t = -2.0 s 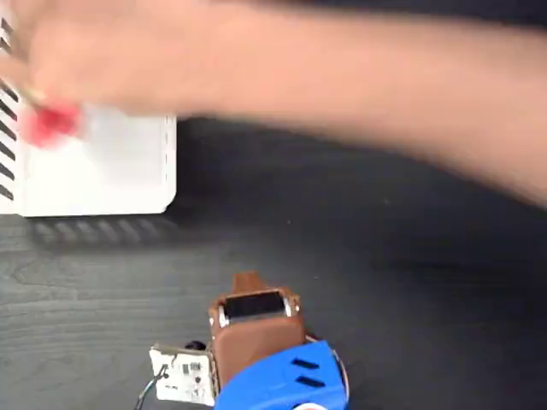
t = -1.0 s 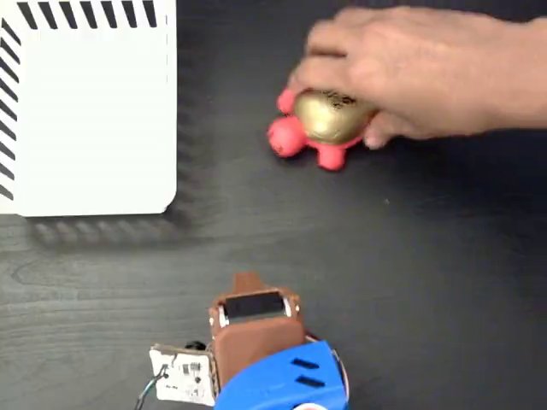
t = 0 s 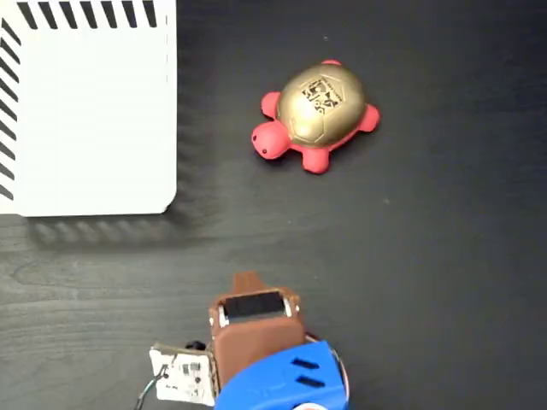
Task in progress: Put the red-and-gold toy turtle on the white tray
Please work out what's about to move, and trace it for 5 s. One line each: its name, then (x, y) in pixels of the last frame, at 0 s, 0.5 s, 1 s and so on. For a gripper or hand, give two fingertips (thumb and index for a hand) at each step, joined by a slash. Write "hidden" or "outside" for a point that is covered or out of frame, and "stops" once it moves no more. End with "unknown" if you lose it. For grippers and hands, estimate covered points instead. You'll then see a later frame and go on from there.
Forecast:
red-and-gold toy turtle: (317, 114) (317, 114) (317, 114) (316, 112) (306, 82) stops
brown robot gripper: (246, 273)/(250, 282) (246, 273)/(250, 282) (246, 273)/(250, 282) (246, 273)/(250, 282) (246, 273)/(250, 282) (246, 273)/(250, 282) (246, 273)/(250, 282) (246, 273)/(250, 282) (242, 273)/(246, 281) (235, 272)/(239, 280) (227, 271)/(232, 279)
human hand: outside outside outside (540, 189)/(429, 76) (453, 137)/(362, 51) outside outside outside outside outside outside

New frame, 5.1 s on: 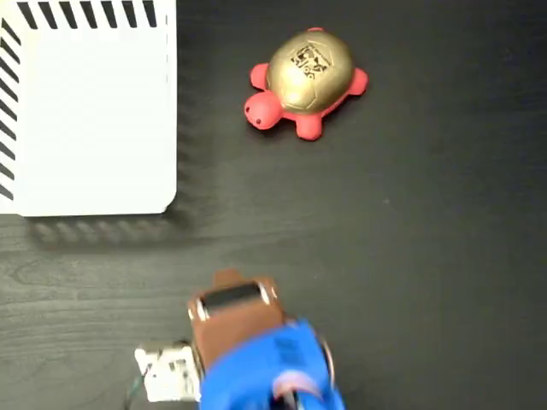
red-and-gold toy turtle: (306, 82) (306, 82) (306, 82) (306, 82) (306, 82) (306, 82) (306, 82) (306, 82) (306, 82) (291, 73) (261, 54)
brown robot gripper: (227, 271)/(231, 279) (226, 177)/(232, 188) (260, 73)/(268, 88) (285, 48)/(311, 89) (291, 41)/(324, 94) (302, 39)/(338, 101) (302, 40)/(338, 102) (299, 42)/(333, 102) (296, 44)/(329, 101) (282, 37)/(311, 94) (254, 21)/(278, 80)

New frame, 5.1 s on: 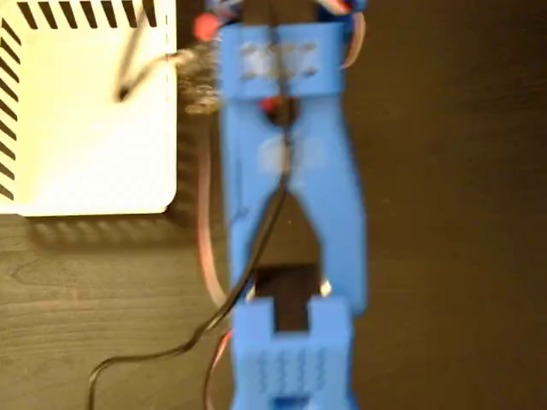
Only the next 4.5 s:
red-and-gold toy turtle: (256, 51) hidden hidden hidden hidden (96, 118) stops
brown robot gripper: (250, 19)/(273, 79) (167, 44)/(181, 106) (84, 69)/(88, 133) (76, 74)/(78, 148) (79, 76)/(81, 161) (84, 76)/(86, 164) (91, 69)/(100, 132) (116, 60)/(126, 100) (163, 129)/(171, 154) (221, 238)/(226, 250)

